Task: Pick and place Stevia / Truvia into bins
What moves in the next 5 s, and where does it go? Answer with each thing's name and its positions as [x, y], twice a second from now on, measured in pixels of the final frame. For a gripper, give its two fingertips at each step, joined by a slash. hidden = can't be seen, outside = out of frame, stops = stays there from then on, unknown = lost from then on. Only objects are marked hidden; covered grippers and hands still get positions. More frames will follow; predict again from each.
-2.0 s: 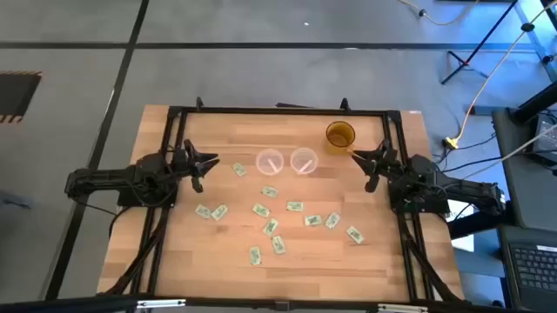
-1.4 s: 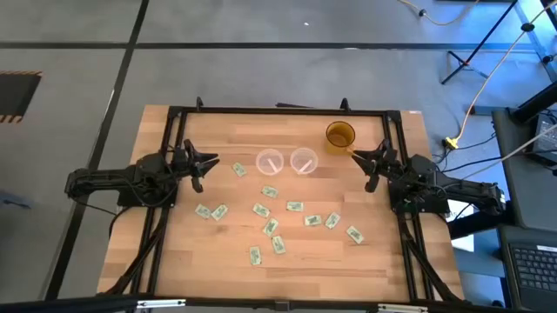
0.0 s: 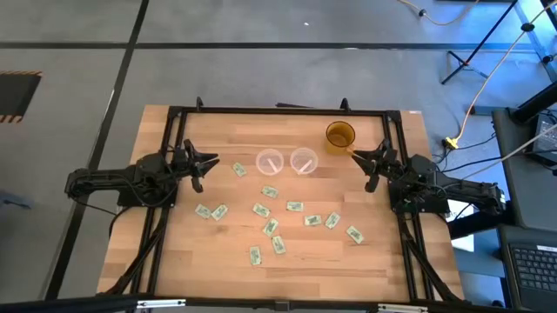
green and white sweetener packet: [332, 220] [332, 220] [332, 220] [332, 220] [332, 220] [332, 220] [332, 220] [332, 220] [332, 220] [332, 218] [321, 201]
robot's right gripper: [352, 156]/[353, 152] [352, 156]/[353, 152] [352, 156]/[353, 152] [352, 156]/[353, 152] [346, 169]/[347, 164] [335, 189]/[336, 184] [338, 210]/[339, 205] [333, 215]/[334, 211] [335, 217]/[336, 213] [335, 213]/[335, 213] [323, 195]/[323, 195]

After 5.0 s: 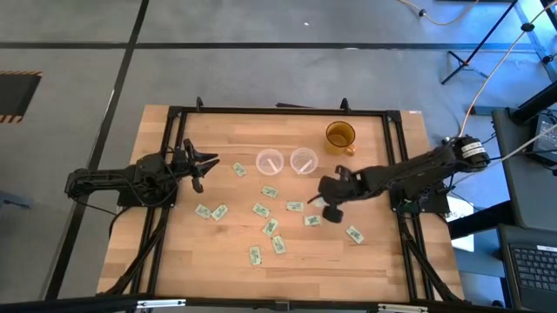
green and white sweetener packet: [321, 201] [305, 166] stops
robot's left gripper: [218, 156]/[220, 160] [219, 156]/[220, 160] [219, 156]/[220, 160] [219, 156]/[220, 160] [221, 161]/[222, 164] [239, 166]/[239, 173] [243, 174]/[243, 179] [242, 171]/[243, 175] [243, 173]/[243, 176] [243, 176]/[243, 176] [252, 168]/[252, 168]
robot's right gripper: [323, 195]/[323, 195] [312, 159]/[312, 159] [308, 159]/[308, 158] [308, 159]/[308, 158] [309, 160]/[312, 153] [319, 161]/[323, 154] stops

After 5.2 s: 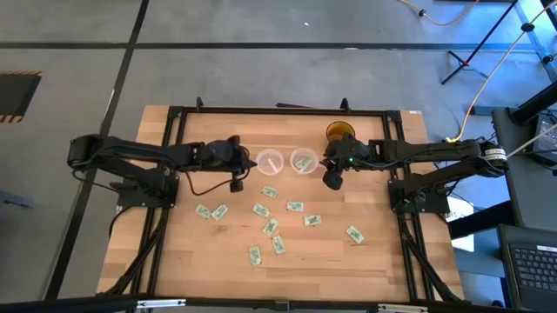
robot's left gripper: [257, 165]/[257, 165] [268, 164]/[268, 165] [268, 159]/[268, 159] [267, 157]/[267, 157] [272, 173]/[271, 176] [273, 189]/[272, 193] [279, 191]/[277, 197] [275, 191]/[274, 196] [273, 197]/[273, 198] [272, 199]/[272, 200] [270, 200]/[270, 201]

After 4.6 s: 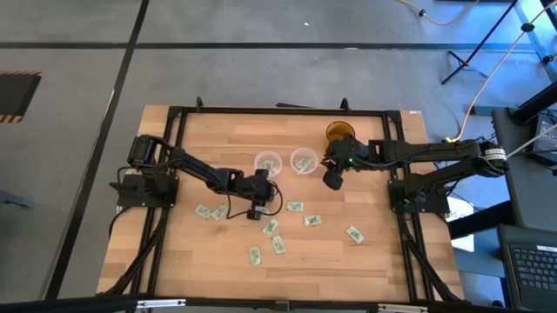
green and white sweetener packet: [261, 210] [261, 210] [261, 210] [261, 210] [261, 210] [261, 210] [261, 210] [261, 210] [261, 210] [262, 205] [264, 191]
robot's left gripper: [272, 199]/[272, 201] [269, 200]/[269, 201] [273, 202]/[273, 202] [273, 186]/[273, 186] [270, 166]/[270, 166] [270, 165]/[270, 165] [271, 177]/[270, 179] [264, 205]/[264, 207] [261, 208]/[260, 211] [260, 209]/[260, 209] [264, 191]/[264, 191]

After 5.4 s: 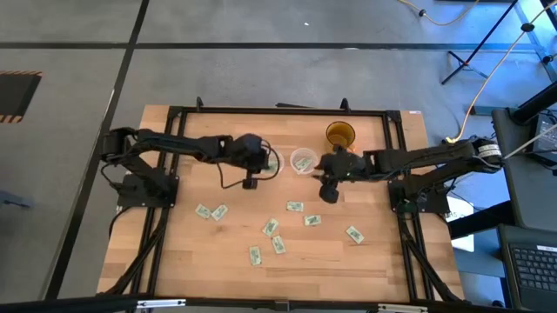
green and white sweetener packet: [295, 206] [295, 206] [295, 206] [298, 206] [301, 202] [304, 182] [303, 172] [302, 164] stops
robot's left gripper: [268, 168]/[268, 168] [268, 167]/[268, 167] [269, 165]/[269, 166] [268, 162]/[268, 164] [277, 171]/[276, 173] [274, 194]/[274, 196] [275, 211]/[274, 213] [274, 216]/[272, 219] [274, 218]/[272, 222] [274, 220]/[272, 224] [272, 224]/[272, 225]
robot's right gripper: [312, 177]/[314, 170] [297, 204]/[297, 196] [299, 211]/[299, 203] [300, 207]/[300, 207] [299, 206]/[299, 206] [305, 177]/[305, 177] [306, 165]/[306, 165] stops

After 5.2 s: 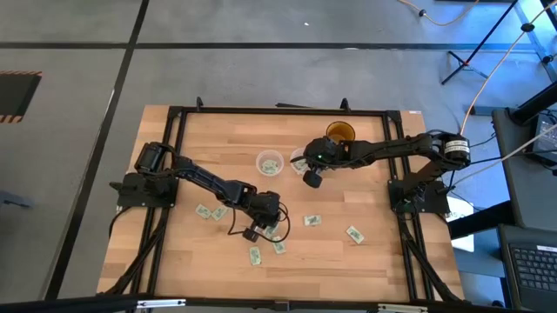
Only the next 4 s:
green and white sweetener packet: [271, 229] [270, 228] [268, 222] [267, 195] [270, 166] [272, 163] [271, 163] [272, 165] hidden
robot's left gripper: [272, 224]/[272, 225] [271, 224]/[271, 224] [269, 219]/[269, 219] [269, 196]/[268, 196] [269, 160]/[269, 160] [269, 162]/[269, 163] [271, 158]/[271, 161] [274, 159]/[274, 162] [275, 166]/[275, 169]
robot's right gripper: [305, 163]/[306, 161] [306, 163]/[307, 160] [303, 186]/[304, 177] [313, 215]/[312, 206] [313, 216]/[313, 207] [314, 218]/[314, 209] [315, 218]/[316, 209] [318, 220]/[318, 215] [318, 217]/[318, 217]

